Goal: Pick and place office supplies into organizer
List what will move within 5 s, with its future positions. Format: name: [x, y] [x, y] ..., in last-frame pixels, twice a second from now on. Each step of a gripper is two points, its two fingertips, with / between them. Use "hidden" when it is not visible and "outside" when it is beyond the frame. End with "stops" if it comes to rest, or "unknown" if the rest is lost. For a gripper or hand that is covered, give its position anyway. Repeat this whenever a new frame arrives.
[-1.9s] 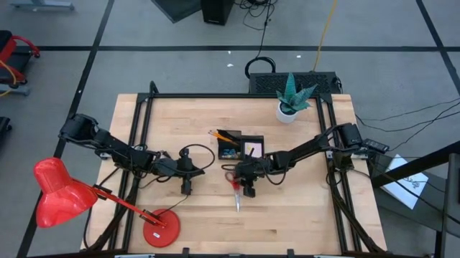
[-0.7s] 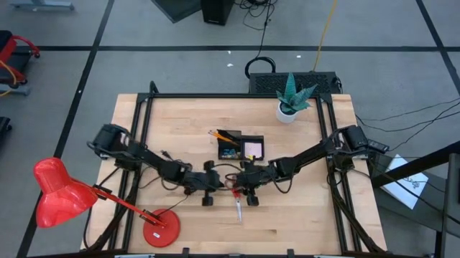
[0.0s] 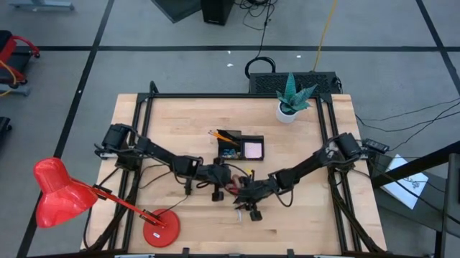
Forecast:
robot's left gripper: [234, 182]/[234, 183] [230, 185]/[230, 186] [227, 195]/[227, 196] [228, 201]/[228, 202] [229, 206]/[229, 207] [222, 199]/[222, 201] [216, 186]/[216, 187] [216, 186]/[216, 186] [215, 185]/[215, 187] stops
robot's right gripper: [235, 209]/[234, 205] [237, 206]/[237, 204] [243, 205]/[242, 203] [244, 203]/[244, 202] [243, 205]/[243, 203] [230, 207]/[229, 202] [228, 199]/[226, 191] [227, 203]/[226, 195] [233, 203]/[231, 196] [233, 200]/[233, 199] [230, 197]/[230, 196]

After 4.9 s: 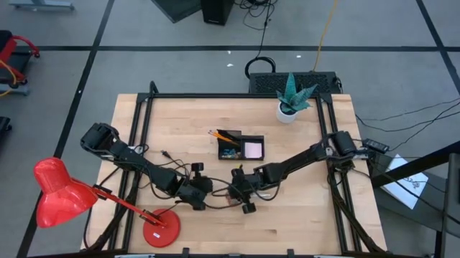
red-handled scissors: [242, 198] [234, 186] [231, 190] [228, 189] [228, 187] [227, 184] [227, 181] [226, 177] [226, 175] [228, 171] [228, 169]
robot's left gripper: [213, 184]/[213, 186] [217, 180]/[217, 182] [217, 174]/[217, 176] [221, 174]/[222, 176] [226, 181]/[228, 188] [226, 176]/[231, 193] [229, 172]/[234, 186] [231, 176]/[232, 180] stops
robot's right gripper: [231, 198]/[231, 197] [226, 187]/[226, 186] [220, 188]/[220, 187] [221, 189]/[221, 187] [222, 185]/[222, 184] [220, 182]/[220, 181] [219, 180]/[219, 179] [219, 179]/[220, 177] [220, 180]/[220, 178] [220, 186]/[220, 173] [226, 181]/[228, 164]

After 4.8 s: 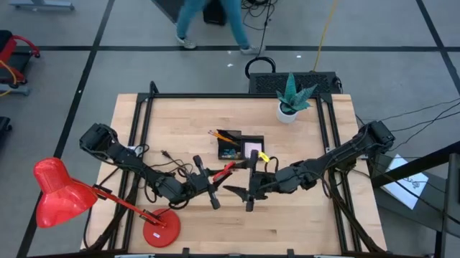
red-handled scissors: [229, 168] [228, 169] [228, 169] [230, 166] [232, 165] [234, 163] [237, 159] [240, 156] [240, 157] [237, 149] [236, 148]
robot's left gripper: [230, 174]/[231, 177] [230, 174]/[231, 177] [230, 172]/[231, 175] [231, 165]/[233, 167] [232, 161]/[234, 163] [236, 160]/[237, 163] [242, 160]/[243, 162] [244, 159]/[245, 162] [244, 160]/[244, 162] [243, 150]/[244, 152] [240, 146]/[241, 148]
robot's right gripper: [224, 185]/[226, 166] [227, 181]/[229, 165] [220, 185]/[222, 167] [221, 176]/[228, 161] [224, 179]/[231, 164] [225, 176]/[231, 163] [231, 165]/[236, 152] [237, 158]/[241, 149] [238, 159]/[243, 151] [241, 171]/[248, 163] [243, 175]/[251, 167]

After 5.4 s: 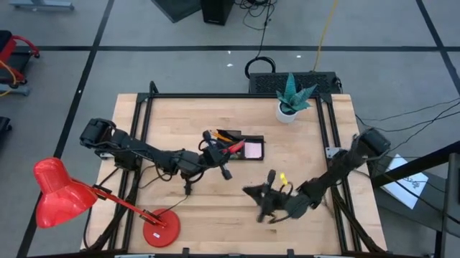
red-handled scissors: [236, 148] [236, 148] [234, 143] [231, 137] [229, 131] [224, 132] stops
robot's left gripper: [238, 144]/[239, 146] [239, 144]/[240, 146] [237, 135]/[238, 137] [235, 129]/[236, 131] [233, 129]/[234, 130] [225, 129]/[226, 130] [226, 132]/[227, 134] stops
robot's right gripper: [243, 185]/[243, 183] [258, 184]/[258, 184] [265, 185]/[265, 185] [264, 180]/[264, 180] [263, 179]/[263, 179] [263, 180]/[263, 180] [264, 183]/[264, 183] [265, 187]/[265, 187] [307, 217]/[307, 217] [317, 221]/[317, 221] [317, 221]/[317, 221]

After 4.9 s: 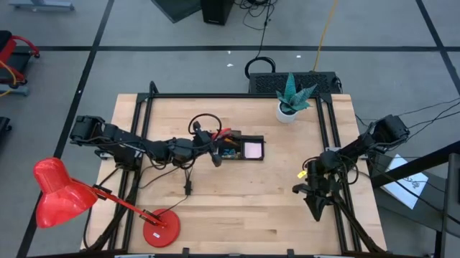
red-handled scissors: [224, 134] [224, 134] [225, 133] [226, 132] [226, 130] [227, 132] [229, 134] [230, 136] [232, 137] [235, 140] [235, 140]
robot's left gripper: [227, 133]/[228, 135] [227, 133]/[228, 134] [227, 132]/[228, 134] [229, 133]/[230, 134] [228, 130]/[229, 131] [228, 132]/[229, 133] [229, 133]/[231, 138] [233, 131]/[237, 141] [232, 130]/[236, 140] [224, 132]/[228, 144] [204, 179]/[204, 180]
robot's right gripper: [317, 221]/[317, 221] [313, 219]/[313, 219] [306, 217]/[306, 217] stops

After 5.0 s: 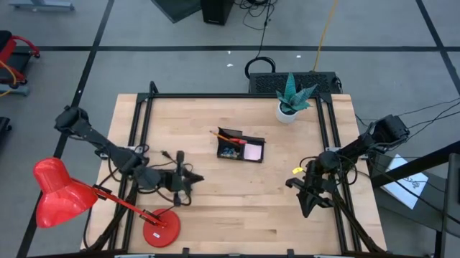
robot's left gripper: [204, 179]/[204, 180] [186, 165]/[186, 165] [188, 164]/[188, 164] [181, 177]/[181, 177] [174, 187]/[174, 187] [182, 175]/[182, 175] [187, 160]/[187, 161] [188, 158]/[188, 159] [188, 159]/[188, 159] [188, 159]/[188, 159] [189, 154]/[189, 154]
robot's right gripper: [305, 217]/[305, 217] [301, 215]/[301, 215] [295, 211]/[295, 211] [295, 211]/[295, 211] [295, 211]/[295, 211] [289, 204]/[289, 204] [283, 191]/[283, 191] [276, 174]/[276, 174] [271, 161]/[271, 161] [268, 156]/[268, 156] [271, 157]/[271, 157]

